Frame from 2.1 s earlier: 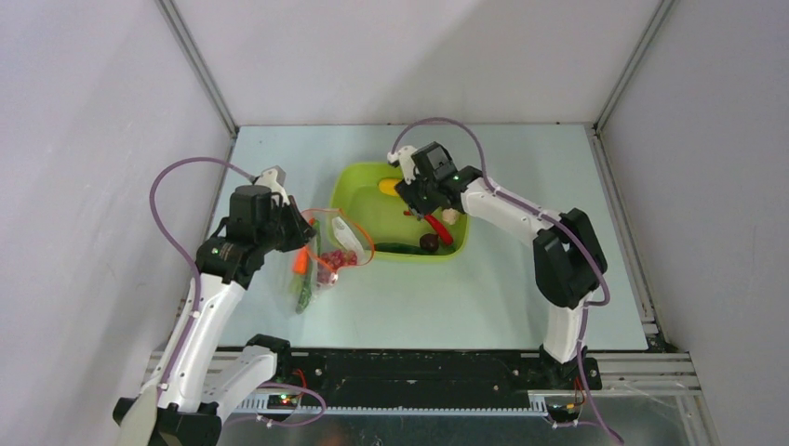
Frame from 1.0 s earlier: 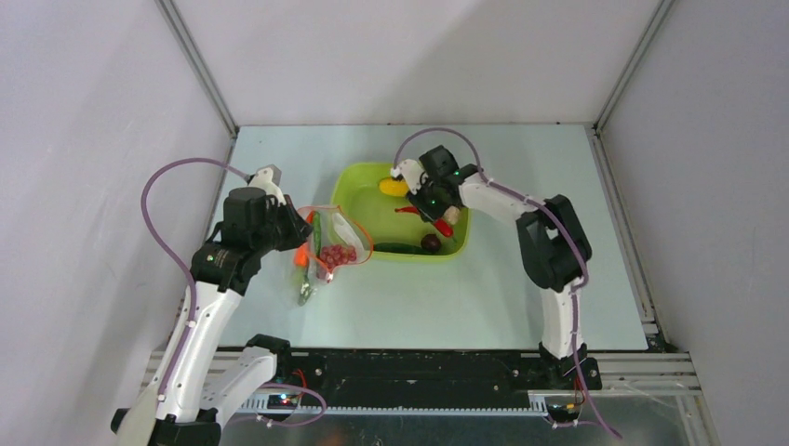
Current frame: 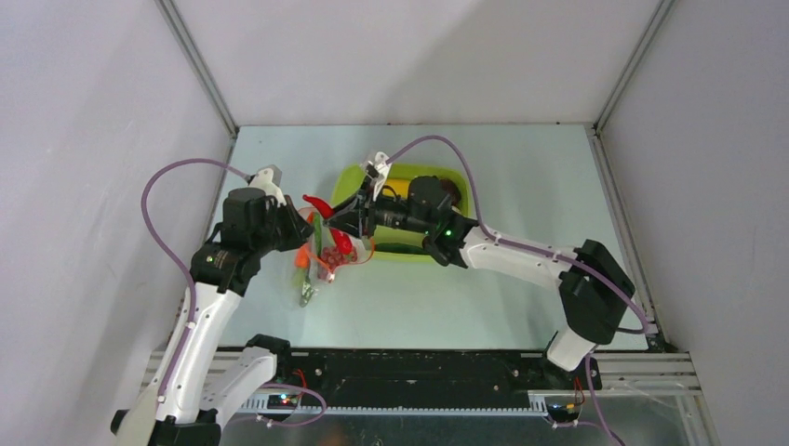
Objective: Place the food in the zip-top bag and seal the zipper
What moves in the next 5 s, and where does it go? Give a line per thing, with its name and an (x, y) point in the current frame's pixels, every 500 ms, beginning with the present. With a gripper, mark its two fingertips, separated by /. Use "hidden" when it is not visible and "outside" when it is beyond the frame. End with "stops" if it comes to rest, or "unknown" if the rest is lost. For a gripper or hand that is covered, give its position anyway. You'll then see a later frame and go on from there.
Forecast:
red chili pepper: (333, 223) (333, 239) stops
long green vegetable: (312, 259) (313, 266) (320, 272) (318, 269) stops
right gripper: (328, 223)/(339, 216) (327, 239)/(337, 231) (335, 243)/(344, 234) (341, 259)/(327, 234) (396, 211)/(392, 188) (409, 216)/(426, 207) (418, 222)/(442, 216) (420, 226)/(446, 219) (419, 228)/(446, 220) (423, 225)/(445, 219) (427, 222)/(446, 217)

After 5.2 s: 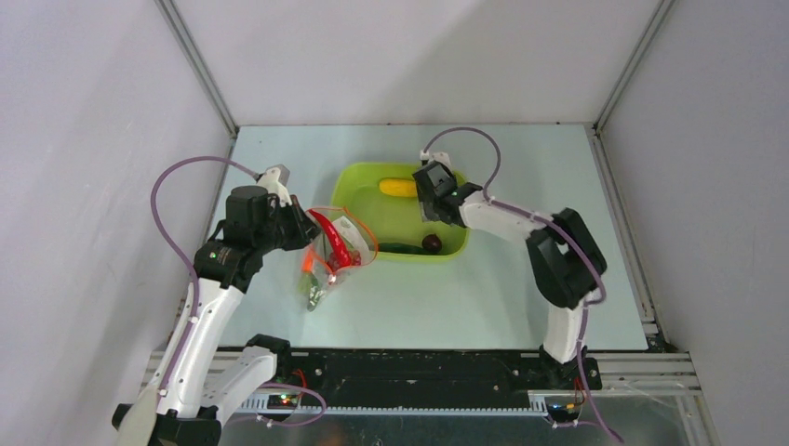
right gripper: (428, 221)/(446, 216) (369, 247)/(356, 230) (346, 266)/(332, 252) (340, 272)/(324, 256) (359, 258)/(341, 235) (401, 222)/(389, 197) (407, 230)/(407, 214) (413, 237)/(425, 231) (418, 245)/(442, 245) (422, 245)/(443, 243) (427, 239)/(446, 237)

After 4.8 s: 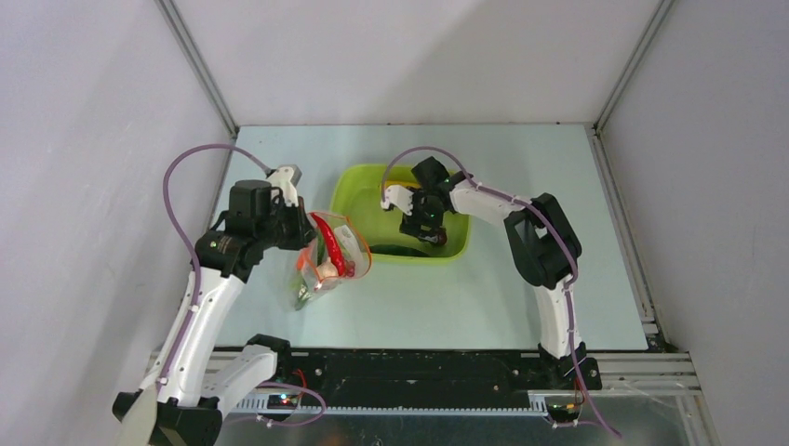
small dark plum: (438, 237) (443, 235) (444, 234) (448, 229) (449, 229) (450, 233) (449, 235) (452, 235) hidden hidden (355, 250)
right gripper: (424, 239)/(444, 238) (433, 239)/(450, 235) (437, 240)/(451, 235) (440, 234)/(455, 231) (430, 214)/(445, 217) (434, 236)/(452, 227) (437, 247)/(456, 233) (446, 246)/(461, 233) (438, 221)/(449, 210) (396, 246)/(389, 232) (368, 264)/(350, 248)

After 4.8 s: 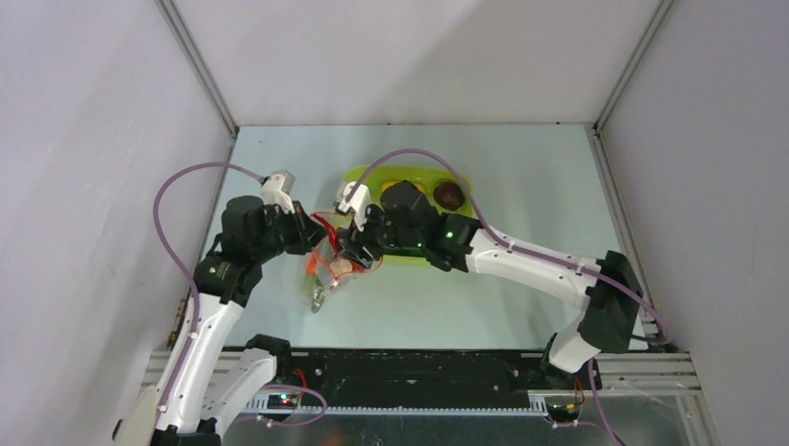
large dark red apple: (449, 195) hidden hidden hidden hidden hidden hidden (381, 202) (359, 219) (346, 248) (358, 262)
right gripper: (365, 266)/(344, 250) (382, 251)/(373, 235) (401, 232)/(406, 216) (421, 213)/(438, 196) (424, 212)/(444, 196) (428, 213)/(449, 197) (430, 211)/(451, 195) (407, 223)/(408, 193) (369, 246)/(358, 209) (352, 263)/(336, 231) (349, 266)/(333, 230)

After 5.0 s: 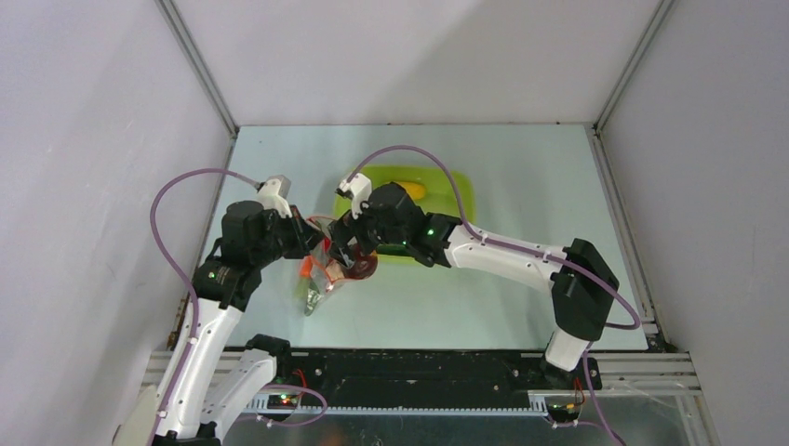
pale garlic bulb: (334, 274) (334, 271) (334, 271) (334, 272) (335, 279) (335, 288) (333, 290) (331, 290) (328, 285) stops
large dark red apple: (359, 262) (359, 262) (359, 260) (348, 260) (337, 260) (324, 260) (319, 258) (317, 255) stops
bunch of red grapes: hidden hidden hidden hidden hidden (357, 287) (351, 284) (346, 279) (340, 276) stops
long green vegetable: (319, 275) (319, 275) (319, 275) (319, 274) (326, 276) (337, 280) (331, 280) (325, 280) (319, 277) stops
left gripper: (323, 233)/(320, 238) (323, 234)/(320, 239) (323, 234)/(320, 239) (324, 235)/(321, 240) (313, 237)/(310, 242) (297, 239)/(294, 245) (294, 239)/(292, 245) (297, 238)/(294, 244) (296, 234)/(294, 240) stops
right gripper: (349, 266)/(333, 230) (365, 251)/(350, 223) (395, 272)/(389, 247) (381, 269)/(375, 249) (373, 263)/(368, 248) (368, 255)/(363, 247) (365, 254)/(357, 246) (364, 254)/(352, 245) (399, 228)/(384, 213) (408, 217)/(391, 196) (406, 217)/(388, 196)

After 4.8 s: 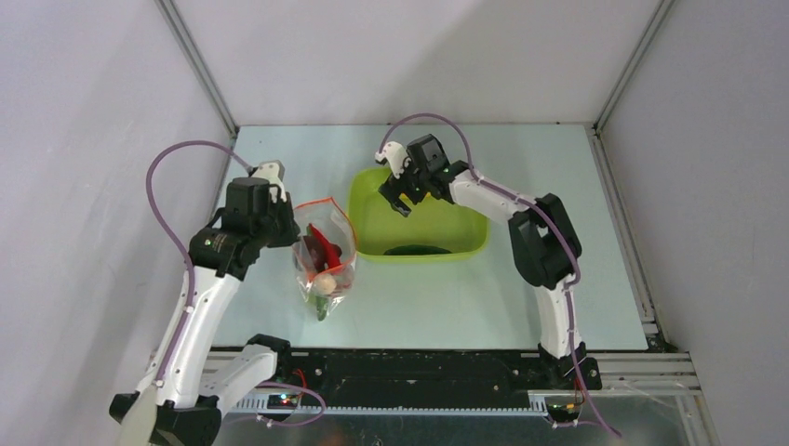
clear zip-top bag with orange zipper: (324, 255) (326, 255) (328, 255) (322, 254) (319, 256) (319, 257) (320, 259) (316, 252) (310, 241) (305, 225) (302, 228)
red chili pepper: (325, 248) (327, 248) (329, 249) (326, 248) (324, 248) (324, 249) (325, 253) (318, 243) (308, 229) (304, 213) (307, 219)
pale garlic bulb: (324, 283) (327, 283) (330, 282) (320, 282) (314, 283) (313, 283) (315, 284) (312, 276) (307, 264) (303, 248) (298, 253)
large dark red apple: (314, 251) (317, 251) (319, 251) (314, 254) (312, 257) (312, 257) (314, 260) (308, 251) (300, 238) (294, 221) (291, 225)
yellow corn cob: hidden hidden (413, 219) (394, 236) (380, 237) (356, 226) (332, 239) (321, 247) (314, 249) (308, 239) (303, 245)
dark green cucumber: (417, 251) (417, 251) (417, 251) (407, 259) stops
long green vegetable: (316, 275) (317, 274) (318, 274) (307, 266) (303, 262) (303, 262) (303, 264) (298, 258) (291, 250) (285, 233) (285, 236)
left gripper: (298, 230)/(296, 237) (300, 229)/(298, 235) (302, 228)/(300, 234) (299, 230)/(297, 236) (298, 232)/(296, 238) (298, 233)/(296, 239) (300, 236)/(298, 242) (295, 230)/(293, 237) (287, 222)/(285, 228) (279, 208)/(277, 214) (275, 209)/(273, 216)
right gripper: (406, 216)/(386, 193) (408, 222)/(392, 202) (410, 228)/(398, 211) (389, 245)/(393, 231) (374, 245)/(387, 234) (350, 236)/(366, 221) (326, 251)/(342, 235) (357, 243)/(361, 225) (406, 224)/(394, 204) (437, 211)/(420, 192) (437, 235)/(417, 219)

